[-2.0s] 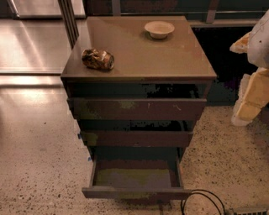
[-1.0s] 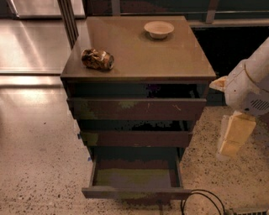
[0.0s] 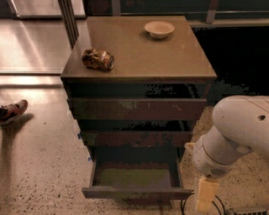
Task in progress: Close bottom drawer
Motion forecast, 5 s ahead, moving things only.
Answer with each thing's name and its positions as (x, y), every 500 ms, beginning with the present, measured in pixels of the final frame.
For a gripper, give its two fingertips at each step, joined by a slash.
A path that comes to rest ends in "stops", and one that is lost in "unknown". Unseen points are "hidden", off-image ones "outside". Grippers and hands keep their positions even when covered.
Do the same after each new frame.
robot gripper with yellow fingers: (185, 146)/(201, 212) (177, 152)/(193, 213) (169, 159)/(185, 213) (156, 170)/(170, 213) (150, 178)/(163, 213) (144, 184)/(155, 213) (137, 193)/(146, 213) (136, 201)/(143, 213) (137, 205)/(140, 213) (135, 208)/(138, 213) (135, 206)/(138, 213)

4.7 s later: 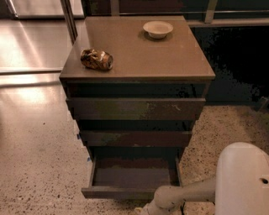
dark gray drawer: (137, 176) (137, 176) (137, 176) (137, 175) (137, 174) (137, 173) (137, 168) (137, 164) (137, 160) (137, 156) (137, 153)
robot gripper with yellow fingers: (135, 209)/(137, 213) (135, 205)/(138, 213) (135, 200)/(138, 213) (135, 196)/(139, 213) (136, 194)/(139, 213) (136, 191)/(140, 213) (138, 186)/(141, 213) (140, 182)/(141, 213) (144, 177)/(142, 209) (146, 172)/(143, 204) (146, 166)/(143, 197)

